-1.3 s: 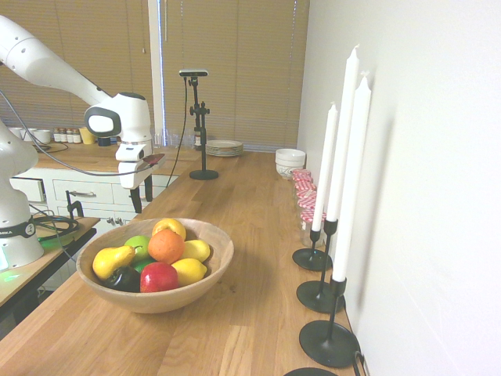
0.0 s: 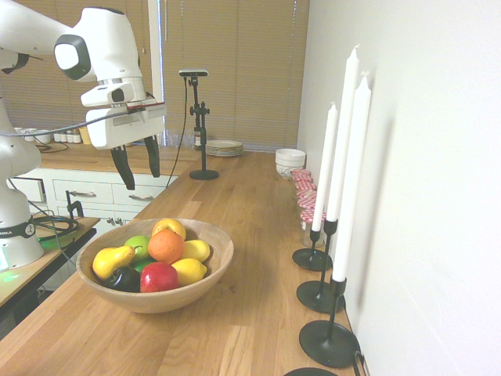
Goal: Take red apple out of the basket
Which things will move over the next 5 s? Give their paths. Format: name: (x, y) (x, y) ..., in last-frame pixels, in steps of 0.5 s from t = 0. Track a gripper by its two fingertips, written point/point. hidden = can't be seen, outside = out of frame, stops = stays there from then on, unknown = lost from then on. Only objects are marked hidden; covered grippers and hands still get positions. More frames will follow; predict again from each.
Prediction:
red apple: (159, 280) (159, 280) (159, 280) (159, 280) (159, 280) (159, 280) (161, 277) (162, 277) (178, 226) (198, 160) (207, 133)
dark avocado: (124, 282) (124, 282) (124, 282) (124, 282) (124, 282) (123, 282) (123, 283) (127, 285) (143, 285) (161, 286) (161, 286)
robot gripper: (132, 190)/(156, 176) (130, 218)/(157, 199) (128, 247)/(158, 222) (126, 273)/(159, 244) (132, 289)/(167, 262) (143, 296)/(176, 269) (149, 298)/(179, 271) (155, 295)/(182, 270) (175, 241)/(196, 222) (200, 171)/(212, 159) (213, 138)/(216, 132)

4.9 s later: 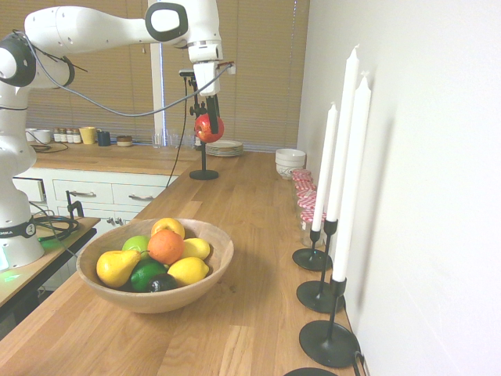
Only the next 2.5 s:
red apple: (209, 128) (199, 160) (194, 197) (200, 210) (205, 213) (206, 215)
robot gripper: (215, 133)/(218, 127) (203, 167)/(208, 159) (198, 206)/(204, 196) (203, 221)/(209, 209) (208, 225)/(213, 211) (210, 228)/(214, 212)

